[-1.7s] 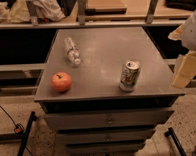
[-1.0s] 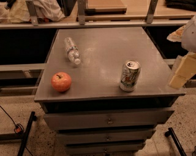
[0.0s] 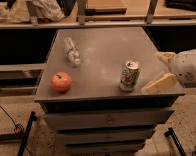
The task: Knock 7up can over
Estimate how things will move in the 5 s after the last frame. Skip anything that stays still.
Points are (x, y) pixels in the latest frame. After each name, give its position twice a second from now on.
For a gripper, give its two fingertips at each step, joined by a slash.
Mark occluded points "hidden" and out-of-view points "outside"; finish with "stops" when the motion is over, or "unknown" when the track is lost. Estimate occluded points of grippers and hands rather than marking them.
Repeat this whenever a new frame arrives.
white robot gripper with yellow fingers: (143, 91)/(155, 55) (136, 88)/(148, 54) (133, 87)/(145, 54) (131, 87)/(144, 54) (130, 88)/(144, 55) (126, 90)/(140, 55) (122, 91)/(136, 56) (115, 89)/(130, 56) (114, 87)/(128, 57) (113, 87)/(127, 59) (119, 87)/(129, 64)

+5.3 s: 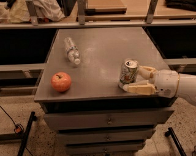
7up soda can: (129, 74) (127, 76) (126, 75) (125, 74) (124, 72) (123, 70) (125, 68) (130, 59) (130, 52) (131, 56) (131, 58)
white robot gripper with yellow fingers: (124, 88)/(132, 68) (126, 85)/(130, 71) (122, 86)/(128, 66) (117, 88)/(128, 59) (114, 83)/(123, 60) (112, 76)/(119, 63) (115, 73)/(121, 61) (121, 66)/(123, 54) (122, 61)/(123, 49) (124, 66)/(123, 52) (126, 68)/(125, 54)

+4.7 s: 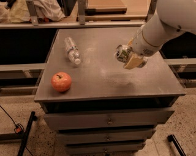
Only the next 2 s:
7up soda can: (131, 57) (131, 58) (130, 59) (132, 60) (132, 62)
white robot gripper with yellow fingers: (125, 67)/(123, 53) (127, 69)/(125, 55) (130, 71)/(128, 57) (134, 72)/(128, 58) (135, 74)/(128, 58)

